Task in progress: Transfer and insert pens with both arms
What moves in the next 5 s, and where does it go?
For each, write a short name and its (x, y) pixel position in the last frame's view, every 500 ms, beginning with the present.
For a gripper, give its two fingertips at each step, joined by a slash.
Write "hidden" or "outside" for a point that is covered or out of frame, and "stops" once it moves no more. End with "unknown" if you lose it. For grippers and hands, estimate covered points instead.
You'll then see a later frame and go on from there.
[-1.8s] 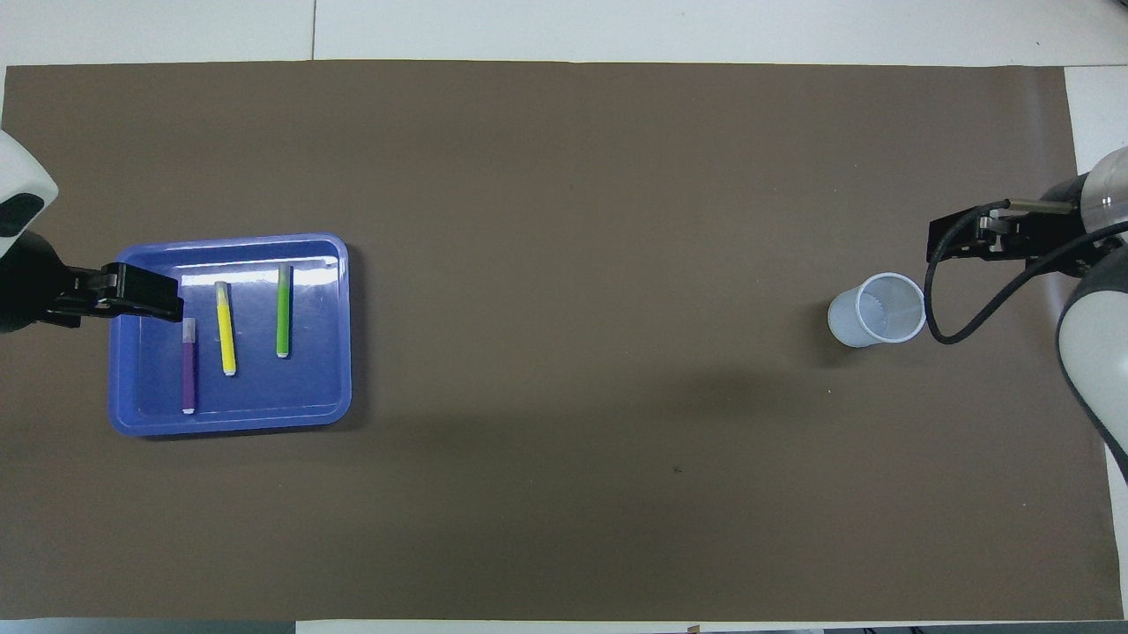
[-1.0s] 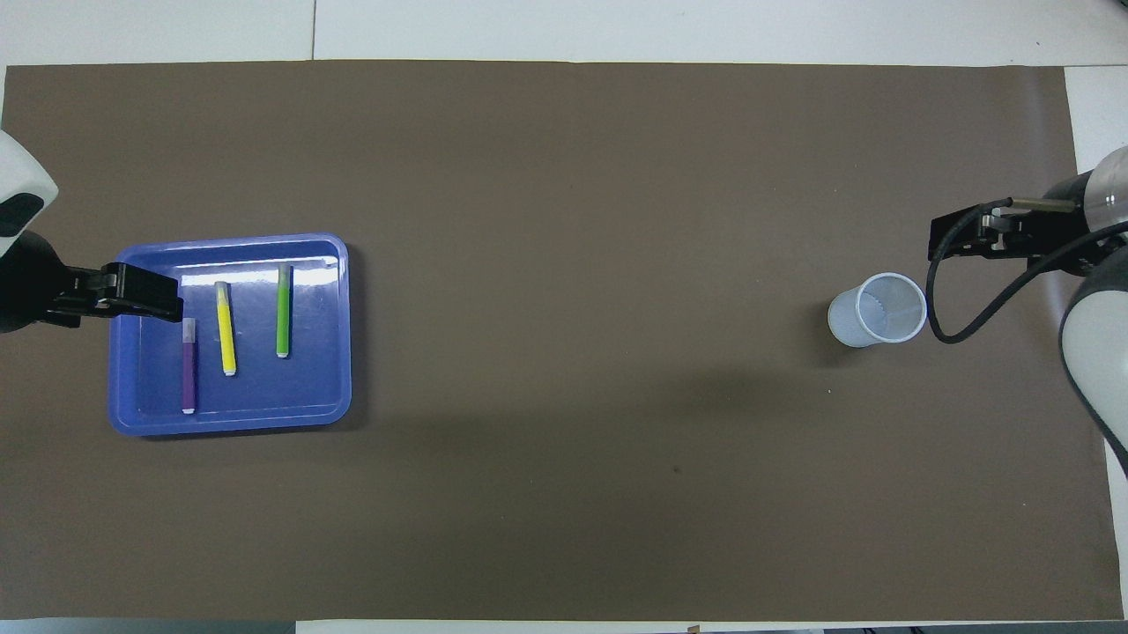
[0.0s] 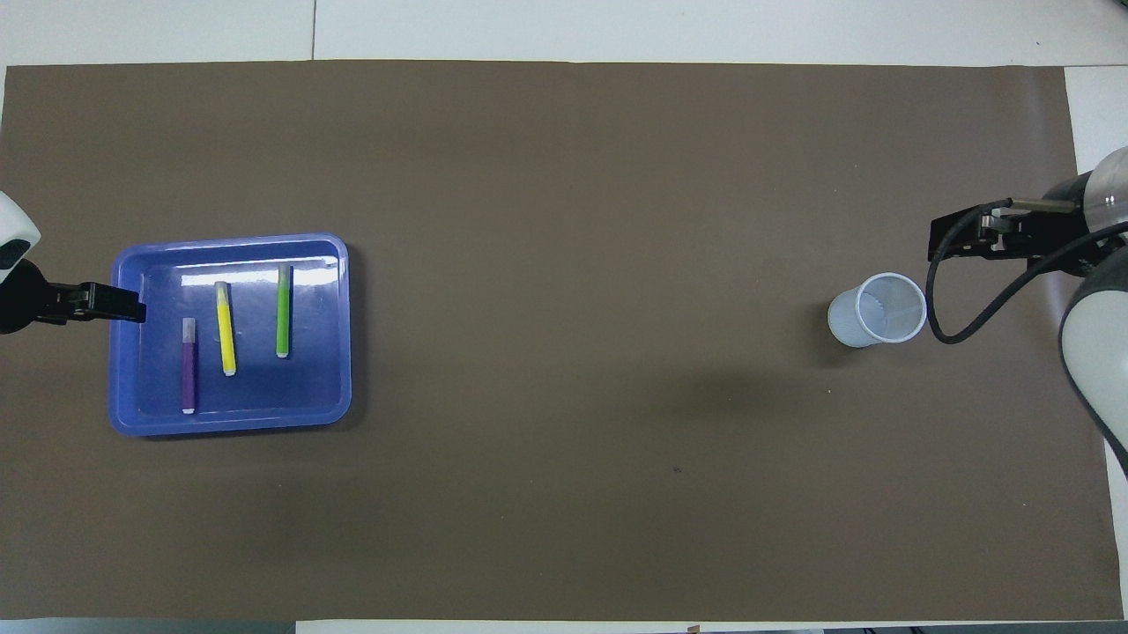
purple pen: (189, 366) (189, 366) (189, 366) (189, 366) (189, 366) (183, 367) (167, 363) (171, 348) (230, 318) (331, 290) (450, 297)
robot's left gripper: (136, 311)/(61, 314) (173, 310)/(114, 307) (197, 318)/(146, 314) (201, 330)/(157, 326) (200, 339)/(160, 336) (187, 340)/(177, 339) (184, 338)/(174, 338) (157, 317)/(145, 319) (225, 289)/(215, 297) (314, 267)/(309, 281) (448, 295)/(446, 311)
robot's right gripper: (1030, 262)/(936, 250) (1030, 262)/(937, 250) (1030, 262)/(937, 250) (1030, 262)/(937, 251) (1030, 262)/(937, 251) (1030, 262)/(937, 251) (1036, 262)/(942, 250) (1037, 263)/(944, 250) (1037, 263)/(944, 250) (1004, 264)/(916, 251) (887, 242)/(811, 215)

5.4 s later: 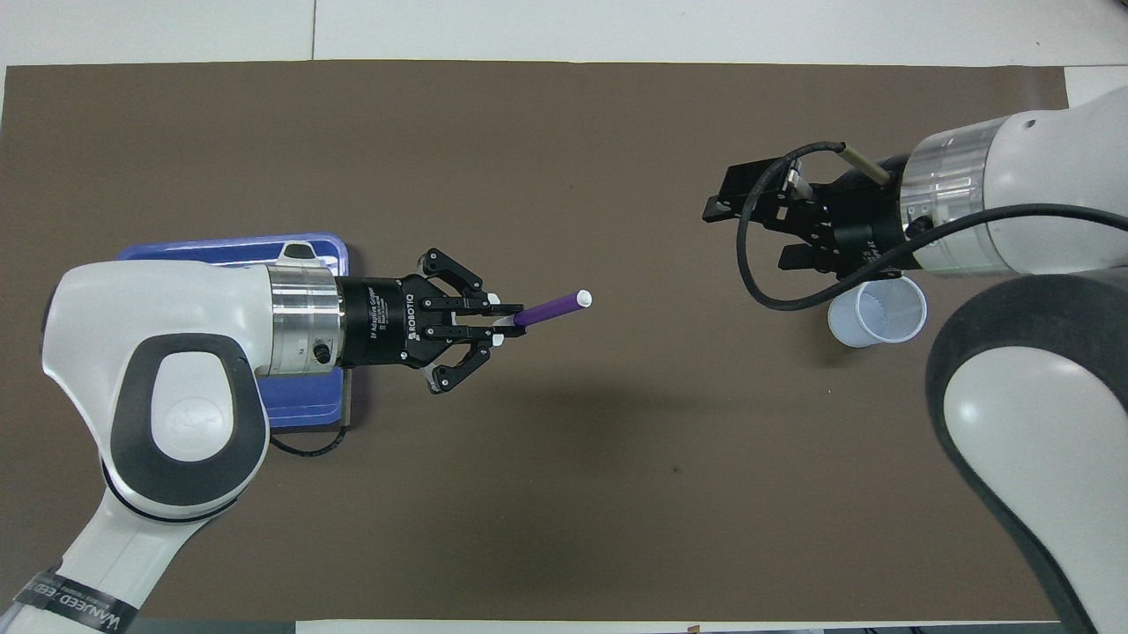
purple pen: (539, 313) (562, 309) (571, 313) (571, 312) (572, 311) (590, 303) (694, 274) (839, 270) (918, 279) (935, 288) (919, 298)
robot's left gripper: (518, 310)/(519, 325) (542, 308)/(546, 323) (549, 312)/(553, 327) (548, 311)/(552, 326) (551, 312)/(555, 327) (543, 286)/(561, 344) (488, 247)/(520, 328) (392, 272)/(402, 354) (326, 298)/(308, 375) (258, 301)/(216, 365) (216, 301)/(155, 332)
robot's right gripper: (782, 255)/(713, 212) (706, 292)/(632, 247) (658, 309)/(579, 272) (635, 306)/(577, 282) (607, 296)/(591, 290) (617, 292)/(601, 286) (725, 256)/(709, 249) (874, 235)/(858, 234) (979, 279)/(963, 281) (964, 268)/(949, 270) (942, 282)/(928, 284)

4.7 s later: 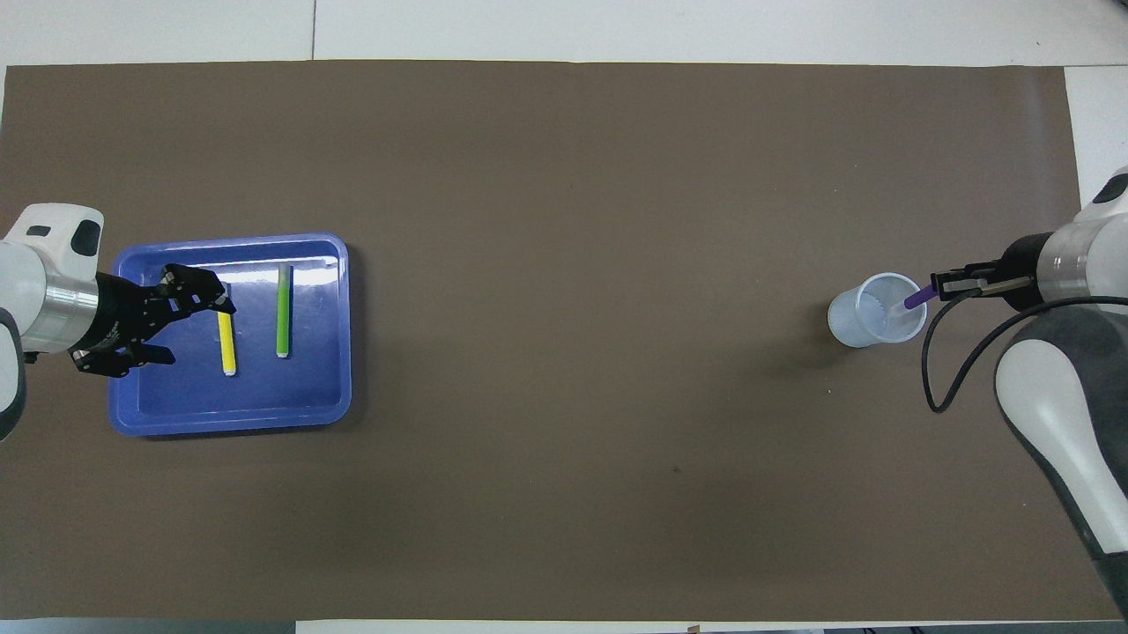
purple pen: (925, 294) (914, 302) (902, 309) (882, 314) (871, 314) stops
yellow pen: (226, 328) (226, 328) (226, 328) (226, 328) (225, 328) (220, 328) (204, 326) (256, 313) (358, 295) (479, 304) (537, 321)
robot's left gripper: (228, 305)/(172, 353) (230, 301)/(167, 318) (243, 310)/(188, 315) (240, 312)/(197, 315) (232, 313)/(208, 315) (225, 314)/(214, 314) (207, 309)/(196, 312) (253, 296)/(243, 305) (359, 283)/(355, 298) (488, 297)/(487, 312) (562, 321)/(564, 337)
robot's right gripper: (951, 278)/(937, 280) (935, 289)/(921, 291) (930, 294)/(917, 297) (961, 290)/(899, 298) (992, 261)/(918, 270) (1016, 256)/(932, 259) (1017, 249)/(923, 252) (1040, 254)/(941, 256) (1040, 262)/(942, 264) (1042, 262)/(944, 263) (1067, 258)/(967, 257)

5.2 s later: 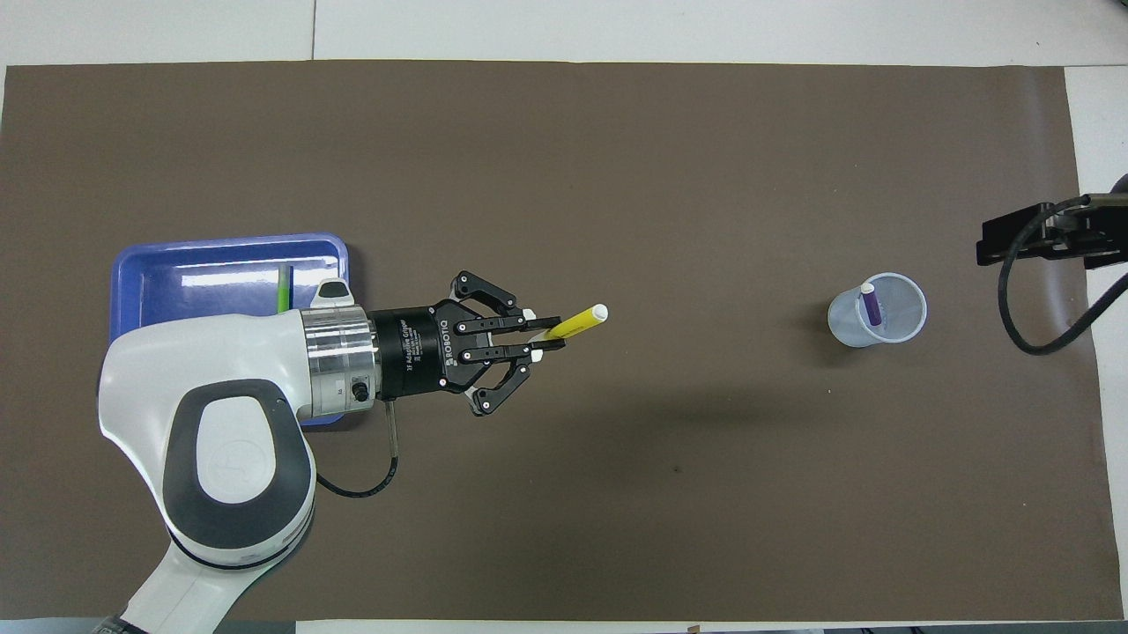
yellow pen: (562, 329) (567, 334) (567, 335) (567, 335) (566, 333) (564, 329) (559, 324) (559, 324) (594, 298) (723, 264) (867, 268)
robot's left gripper: (557, 321)/(560, 337) (560, 327)/(564, 343) (561, 327)/(564, 343) (560, 326)/(563, 342) (560, 324)/(563, 340) (558, 321)/(562, 337) (555, 313)/(559, 329) (555, 312)/(559, 328) (545, 292)/(560, 341) (517, 269)/(545, 353) (471, 279)/(487, 361)
robot's right gripper: (1088, 256)/(986, 252) (1081, 265)/(979, 263) (938, 273)/(848, 269) (803, 284)/(712, 276) (693, 295)/(600, 287) (644, 298)/(560, 291) (620, 308)/(557, 305) (590, 307)/(573, 305) (613, 289)/(596, 287) (751, 250)/(734, 248) (893, 251)/(877, 252)

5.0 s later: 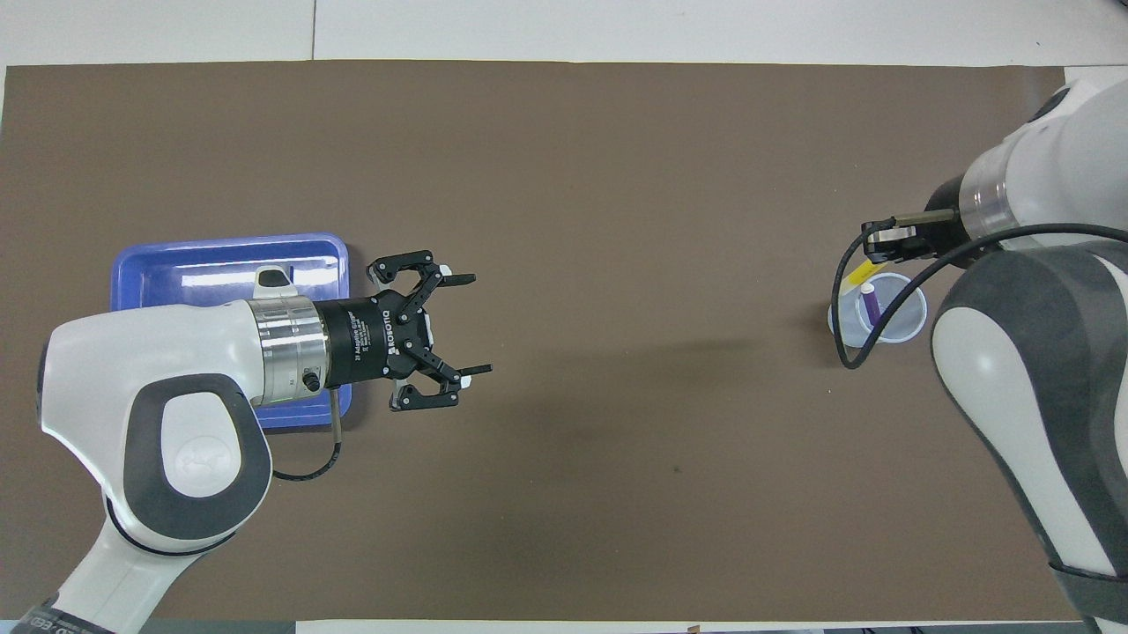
yellow pen: (872, 268) (916, 303) (906, 303) (891, 315) (868, 301) stops
green pen: hidden (284, 312) (284, 312) (284, 312) (284, 312) (283, 311) (281, 310) (262, 313) (256, 310) (294, 305) (356, 286)
robot's left gripper: (469, 281)/(484, 363) (406, 319)/(392, 394) (317, 320)/(277, 379) (294, 315)/(236, 344) (302, 310)/(241, 322) (304, 298)/(256, 306) (287, 296)/(275, 298) (270, 300)/(258, 302) (261, 294)/(250, 299) (300, 290)/(292, 301) (362, 276)/(359, 291)
robot's right gripper: (896, 253)/(879, 255) (938, 290)/(922, 292) (934, 289)/(920, 292) (916, 302)/(902, 305) (957, 278)/(887, 289) (1003, 242)/(919, 253) (1041, 239)/(949, 247) (1033, 241)/(939, 250) (1059, 242)/(960, 248) (1081, 268)/(980, 270) (1083, 276)/(981, 272)

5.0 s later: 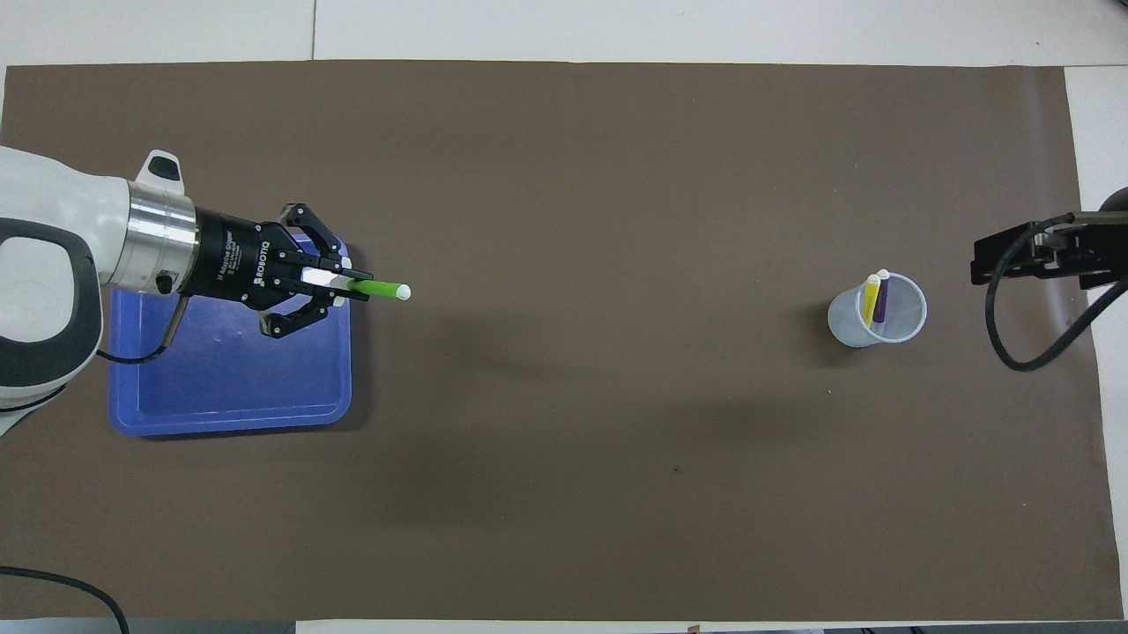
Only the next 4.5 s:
green pen: (358, 285) (450, 307) (549, 335) (595, 343) (598, 343) (598, 341) (603, 336) (638, 321) (764, 298) (891, 290)
robot's left gripper: (365, 276)/(362, 292) (458, 297)/(457, 314) (563, 329)/(566, 346) (592, 335)/(597, 351) (593, 333)/(598, 349) (592, 329)/(598, 345) (594, 328)/(600, 343) (585, 306)/(611, 369) (566, 291)/(600, 371) (499, 259)/(531, 335)
robot's right gripper: (1083, 276)/(981, 272) (1026, 279)/(933, 273) (840, 284)/(752, 263) (690, 307)/(604, 282) (667, 330)/(582, 310) (645, 327)/(597, 316) (628, 321)/(611, 317) (645, 314)/(629, 311) (779, 286)/(763, 286) (939, 270)/(924, 274)

